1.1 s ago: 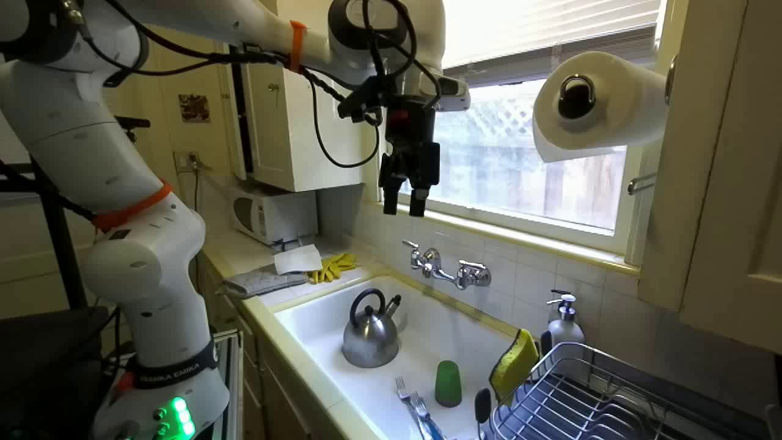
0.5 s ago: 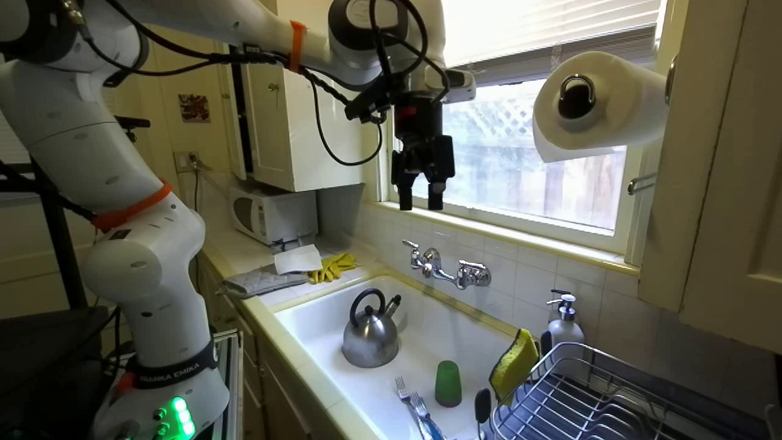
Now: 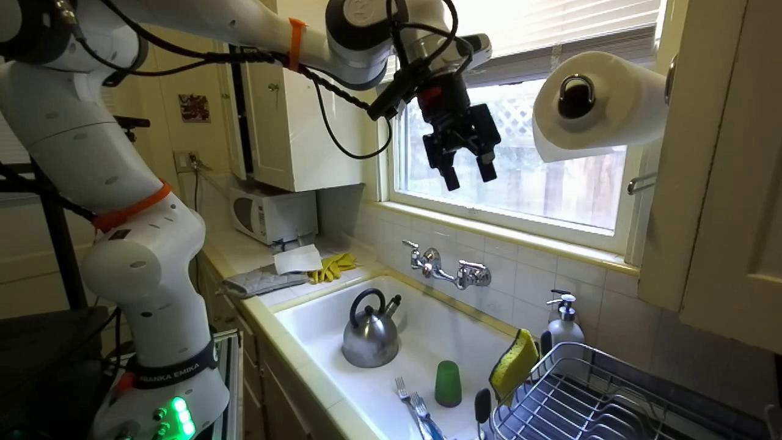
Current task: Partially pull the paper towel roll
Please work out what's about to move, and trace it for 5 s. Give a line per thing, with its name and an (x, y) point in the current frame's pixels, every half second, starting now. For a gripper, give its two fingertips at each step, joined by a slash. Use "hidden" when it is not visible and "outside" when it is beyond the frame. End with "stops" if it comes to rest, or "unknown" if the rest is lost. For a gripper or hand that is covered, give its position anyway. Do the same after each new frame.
white paper towel roll: (598, 105) (598, 105) (598, 105) (598, 105) (598, 105) (598, 105) (598, 105) (597, 106) (595, 112) (592, 119) (590, 126)
gripper: (490, 180)/(456, 190) (515, 155)/(479, 171) (518, 158)/(501, 166) (532, 142)/(512, 155) (531, 143)/(518, 152) (531, 143)/(522, 149) (538, 140)/(527, 147) (537, 152)/(536, 153) (533, 161)/(532, 162) (524, 176)/(524, 177) (515, 191)/(514, 192)

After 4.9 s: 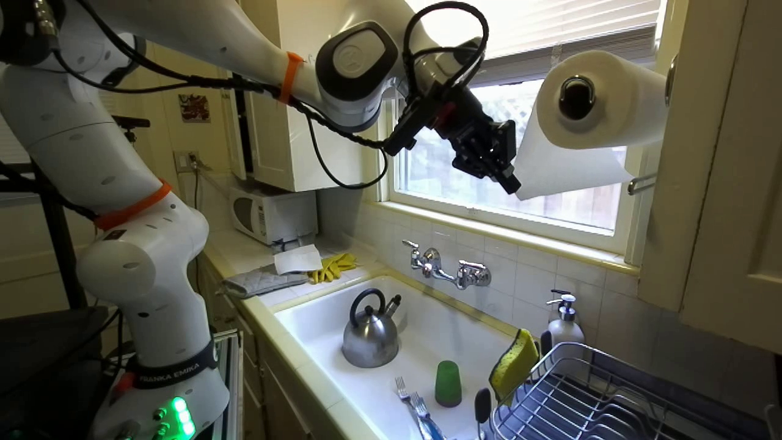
white paper towel roll: (590, 125) (586, 133) (583, 140) (581, 142) (580, 144) (579, 146) (582, 146) stops
gripper: (516, 189)/(516, 190) (506, 208)/(506, 208) (501, 216)/(501, 216) (498, 217)/(498, 217) (493, 219)/(492, 219) (492, 226)/(491, 227) (490, 232)/(489, 232) (489, 238)/(483, 239) (446, 250)/(418, 246) (413, 176)/(382, 176) (433, 109)/(408, 124)

